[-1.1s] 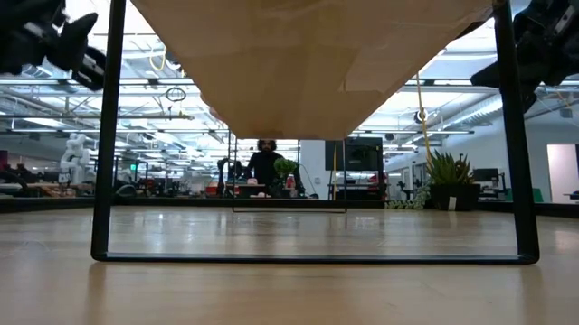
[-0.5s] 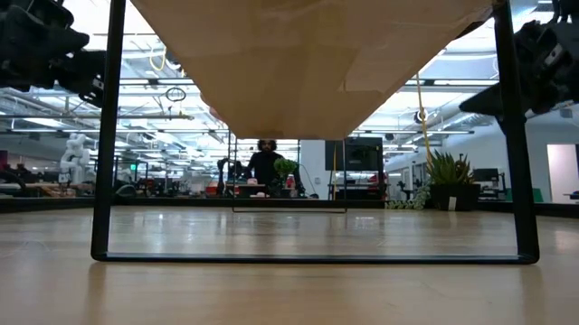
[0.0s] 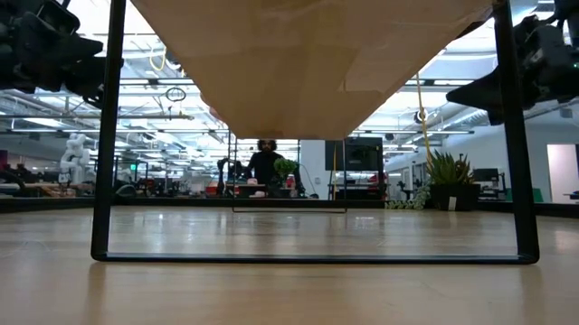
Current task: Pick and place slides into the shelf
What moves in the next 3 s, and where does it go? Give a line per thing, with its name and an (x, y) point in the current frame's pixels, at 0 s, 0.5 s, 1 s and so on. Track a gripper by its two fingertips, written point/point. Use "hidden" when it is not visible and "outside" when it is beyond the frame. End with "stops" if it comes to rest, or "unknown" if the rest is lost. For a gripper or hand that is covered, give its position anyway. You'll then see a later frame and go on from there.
robot's right gripper: (433, 105)/(433, 105) (439, 109)/(439, 109) (437, 110)/(437, 110) (432, 89)/(432, 89) stops

